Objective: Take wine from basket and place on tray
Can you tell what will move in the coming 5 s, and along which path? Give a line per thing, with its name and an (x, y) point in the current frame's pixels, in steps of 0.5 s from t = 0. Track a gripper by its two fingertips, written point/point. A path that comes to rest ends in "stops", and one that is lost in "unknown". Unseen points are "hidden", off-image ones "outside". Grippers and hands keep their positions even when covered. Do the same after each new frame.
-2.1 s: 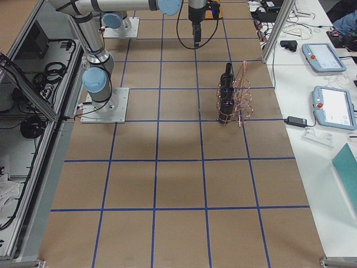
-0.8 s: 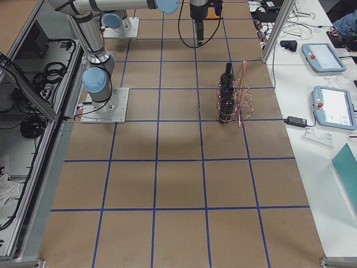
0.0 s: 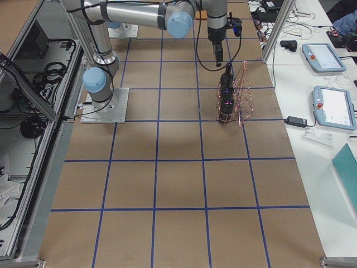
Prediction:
dark wine bottle: (226, 95) (226, 95) (226, 95) (226, 95) (226, 89) (226, 83) (217, 69) (208, 54) (203, 44) (198, 40) (194, 40)
robot's right gripper: (216, 54)/(219, 66) (225, 67)/(228, 77) (227, 74)/(229, 84) (228, 78)/(230, 85) (227, 79)/(228, 84) (228, 69)/(229, 73) (217, 49)/(219, 53) (207, 33)/(209, 37) (203, 22)/(204, 26) (199, 21)/(199, 24) (194, 23)/(194, 26)

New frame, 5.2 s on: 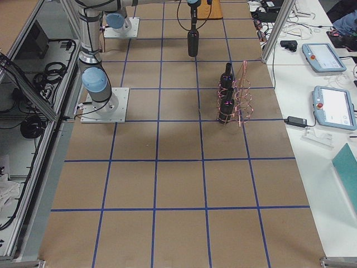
robot's left gripper: outside outside outside outside outside outside outside/(185, 7) (187, 13)/(188, 21) (191, 21)/(191, 28) (191, 24)/(192, 31) (191, 27)/(191, 32)
robot's right gripper: (193, 25)/(193, 28) (190, 26)/(190, 29) (188, 29)/(189, 32) (189, 26)/(189, 32) (191, 15)/(192, 24) (202, 20)/(201, 30) (205, 32)/(204, 42) (204, 38)/(206, 48) (203, 38)/(205, 49) stops

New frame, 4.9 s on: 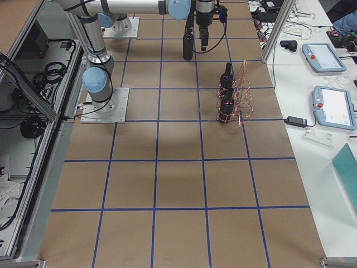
dark wine bottle: (188, 45) (188, 45) (189, 41) (189, 37) (191, 32) (199, 10) hidden hidden hidden hidden hidden
robot's left gripper: (191, 27)/(191, 32) (191, 28)/(191, 32) (190, 29)/(190, 33) (190, 30)/(190, 32) (193, 16)/(193, 19) outside outside outside stops

